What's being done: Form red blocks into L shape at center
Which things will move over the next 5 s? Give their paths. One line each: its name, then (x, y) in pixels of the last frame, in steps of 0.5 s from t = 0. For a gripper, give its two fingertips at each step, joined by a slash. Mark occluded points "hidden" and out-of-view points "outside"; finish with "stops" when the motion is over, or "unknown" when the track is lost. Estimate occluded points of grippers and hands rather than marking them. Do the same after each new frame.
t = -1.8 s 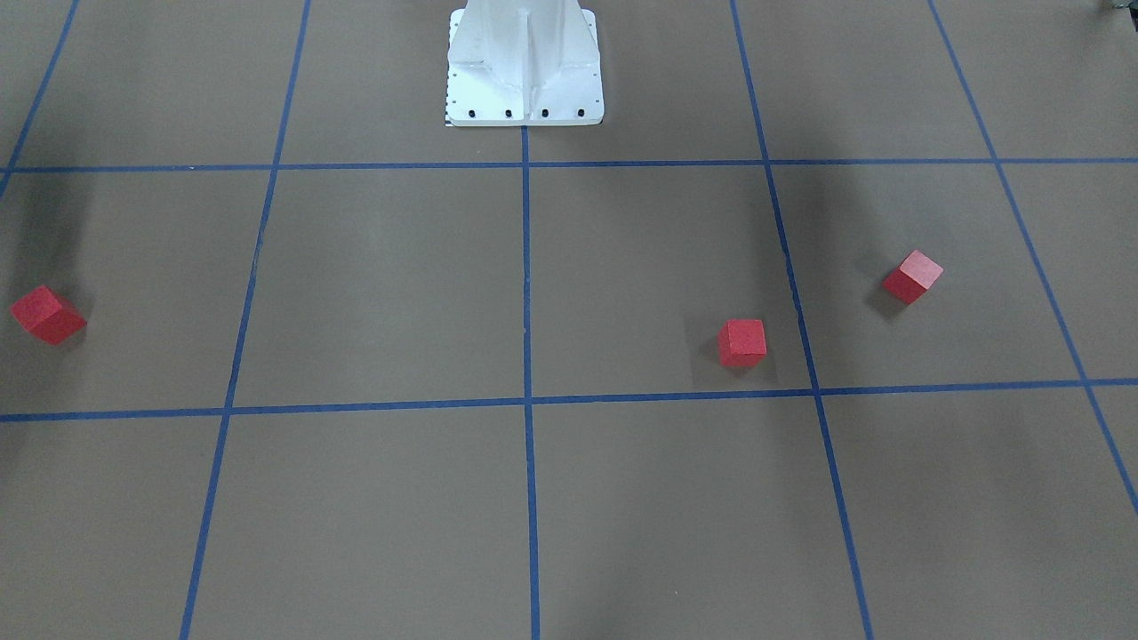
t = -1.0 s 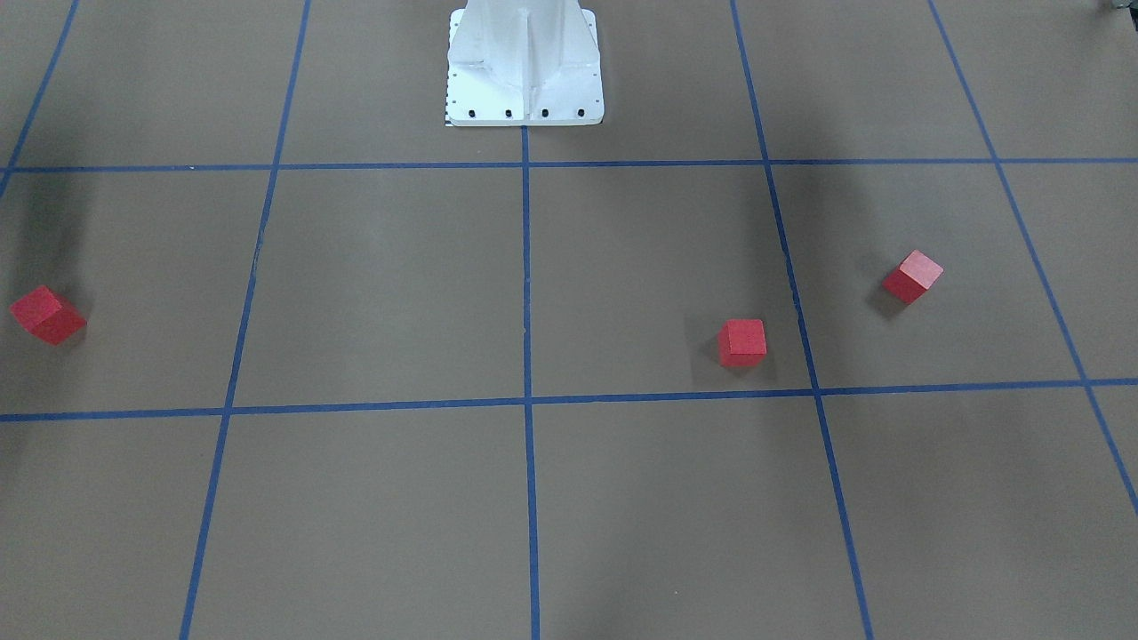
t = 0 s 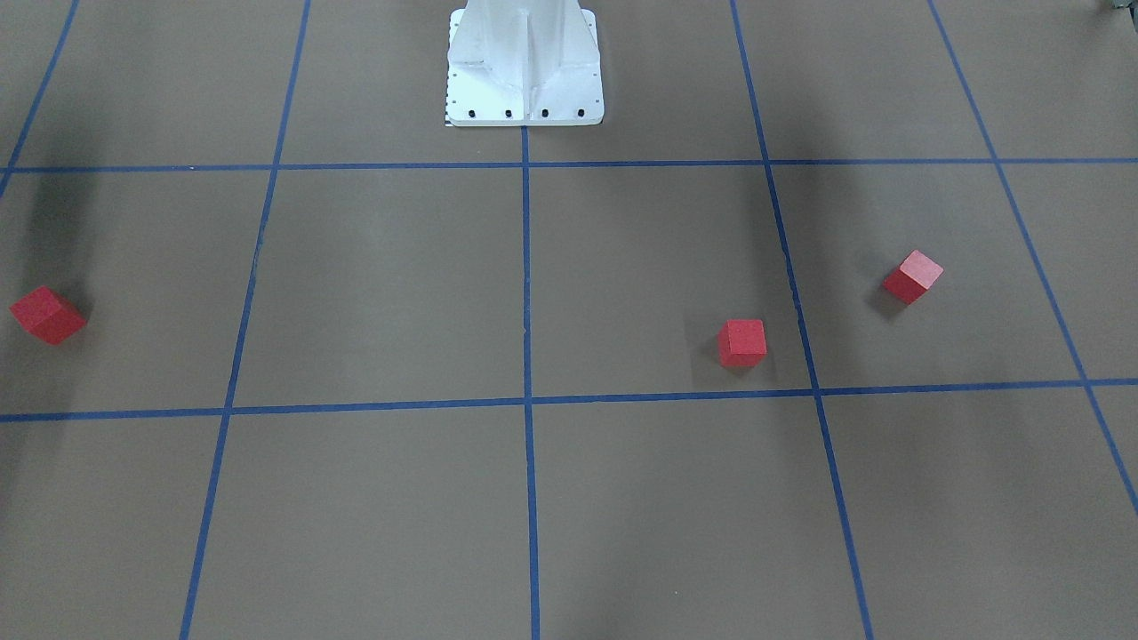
red block: (48, 315) (48, 315) (48, 315) (48, 315) (48, 315) (121, 309) (263, 298) (406, 287) (494, 279) (508, 274) (523, 269)
robot's right gripper: outside outside (36, 273)/outside (52, 290)/outside (72, 310)/(12, 343) (94, 317)/(56, 335) (243, 312)/(207, 322) (432, 302)/(396, 303) (526, 295)/(491, 292) (536, 289)/(502, 286) (540, 283)/(506, 281)

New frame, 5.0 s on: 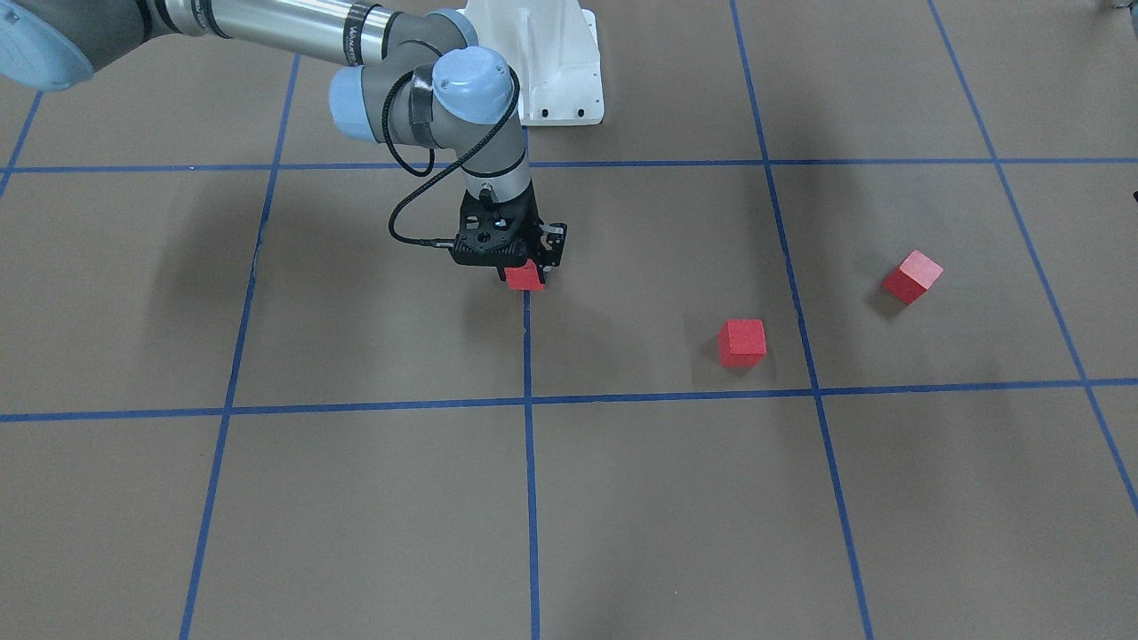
red block: (742, 341) (742, 341) (742, 341) (742, 341) (742, 341) (742, 341) (742, 341) (701, 344) (653, 348) (605, 352) (571, 343)
robot's left gripper: outside outside outside/(1087, 226) (984, 266)/(927, 261) (851, 289)/(791, 280) (791, 315)/(730, 310) (772, 331)/(712, 327) (754, 342)/(706, 339) (718, 352)/(683, 351) (622, 353)/(585, 354) (555, 343)/(518, 343)
robot's right gripper: (541, 283)/(507, 281) (547, 283)/(499, 281) (548, 259)/(487, 260) (458, 263)/(393, 262) (366, 285)/(301, 282) (328, 298)/(261, 294) (320, 302)/(254, 298) (318, 306)/(252, 301) (316, 307)/(250, 303) (260, 315)/(191, 315) (199, 316)/(126, 318)

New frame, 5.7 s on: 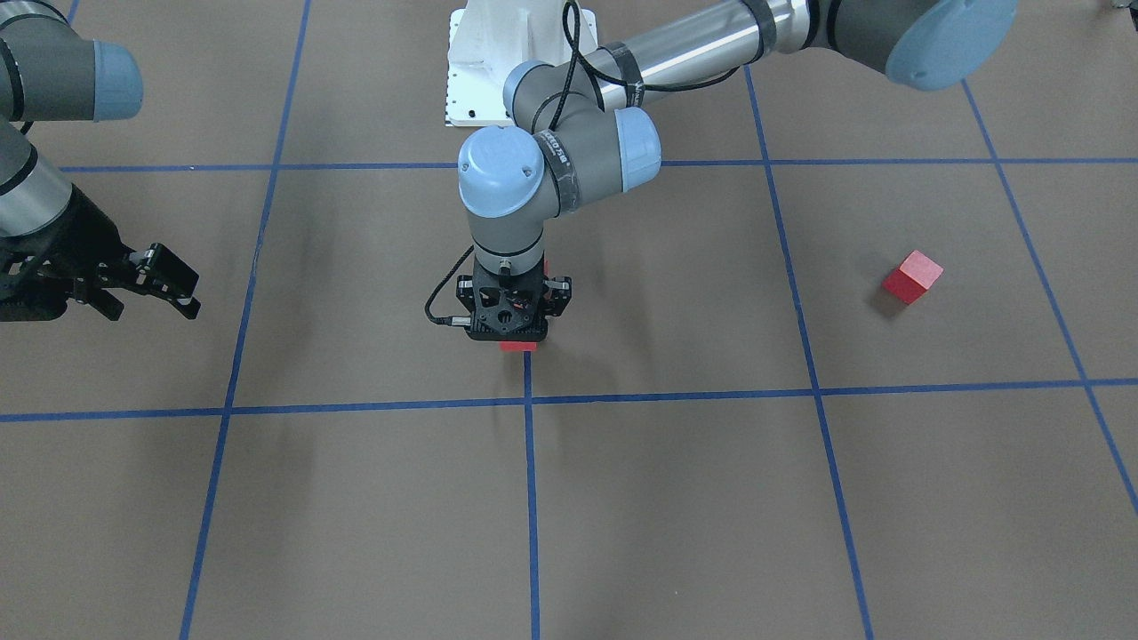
red block: (519, 329) (522, 323) (524, 317) (528, 312) (534, 309) (538, 304) (540, 297) (537, 293) (535, 289) stops
robot's left gripper: (536, 327)/(500, 326) (535, 322)/(499, 321) (540, 317)/(504, 316) (545, 310)/(510, 310) (548, 308)/(513, 307) (557, 302)/(522, 301) (558, 295)/(523, 294) (555, 291)/(521, 290) (551, 288)/(516, 288) stops

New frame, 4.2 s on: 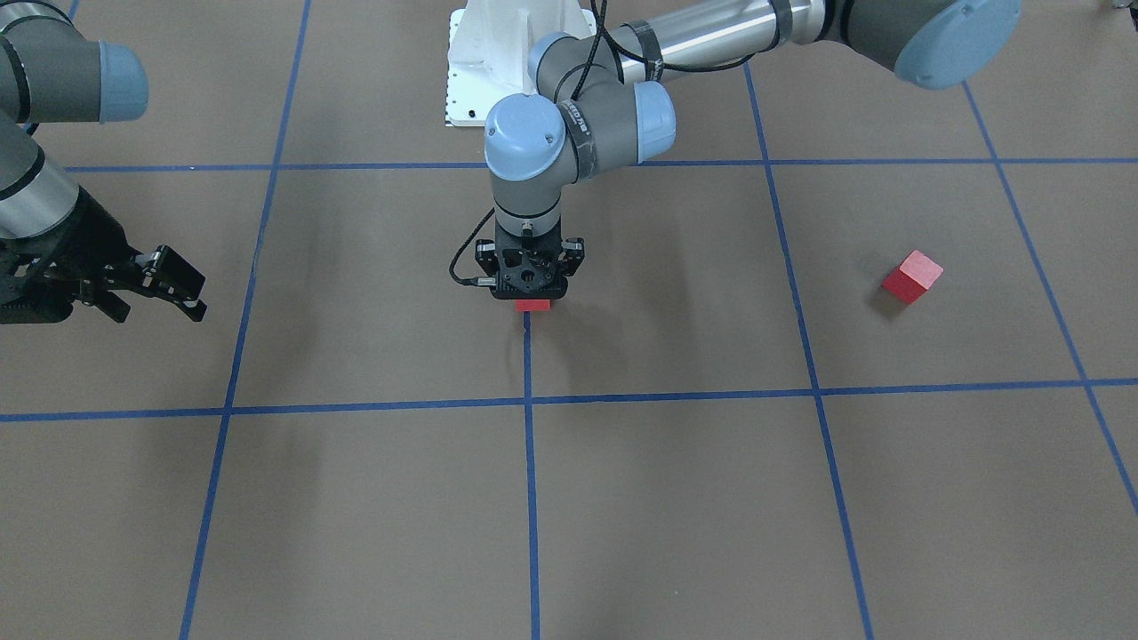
robot's left gripper: (549, 288)/(514, 288) (548, 287)/(513, 287) (547, 285)/(512, 285) (547, 285)/(512, 285) (546, 285)/(512, 285) (545, 283)/(511, 283) (545, 282)/(511, 282) (553, 278)/(498, 278) (552, 271)/(489, 270) (658, 253)/(595, 250) (824, 255)/(762, 244)

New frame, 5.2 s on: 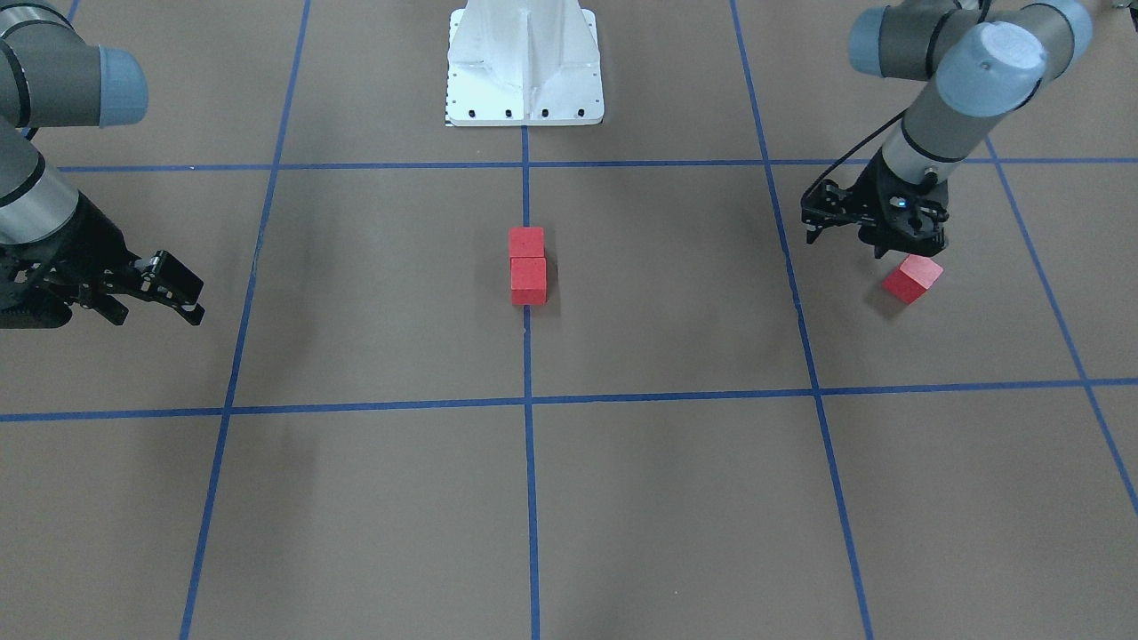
red block: (912, 276) (912, 276) (912, 276) (912, 276) (912, 276) (912, 276) (912, 276) (912, 276) (884, 269) (845, 261) (806, 252)
robot's left gripper: (875, 256)/(813, 242) (931, 258)/(871, 234) (940, 264)/(882, 236) (940, 273)/(885, 241) (942, 283)/(889, 251) (941, 290)/(888, 258) (943, 296)/(890, 264) (941, 300)/(891, 270) (929, 299)/(897, 281) (934, 296)/(896, 284) (871, 257)/(834, 264)

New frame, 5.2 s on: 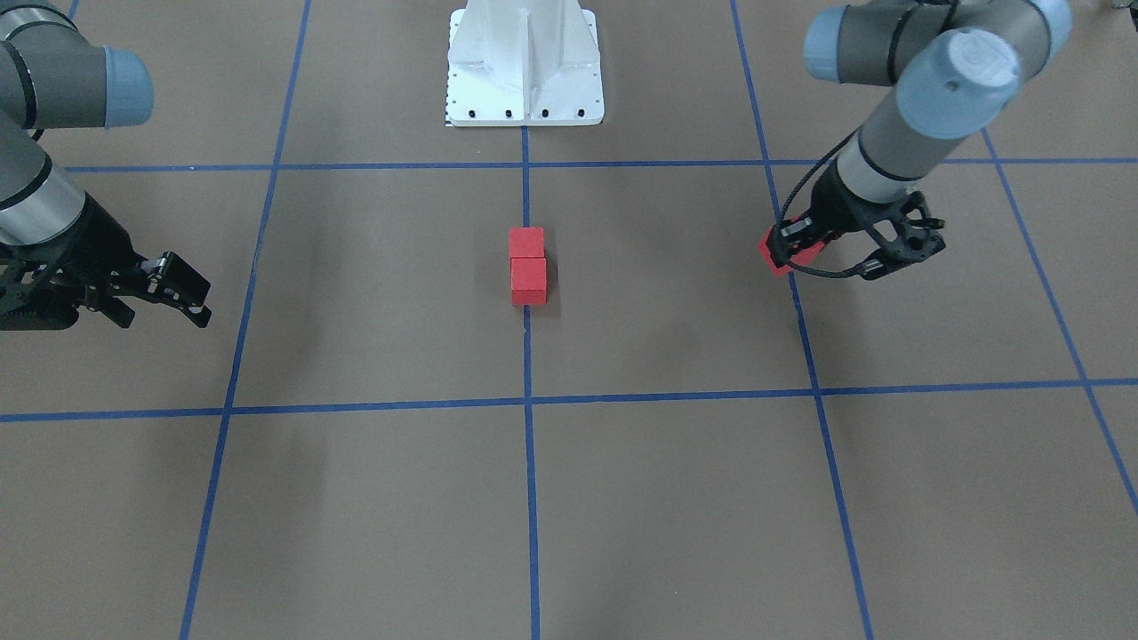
red block: (791, 249) (679, 255) (618, 271) (597, 277) (586, 279) (577, 281) (573, 279) (568, 278) stops
robot's left gripper: (813, 250)/(780, 263) (690, 246)/(672, 274) (622, 262)/(619, 296) (600, 262)/(602, 295) (589, 269)/(593, 301) (583, 268)/(587, 299) (578, 266)/(582, 297) (576, 265)/(579, 297) (572, 268)/(575, 299) stops

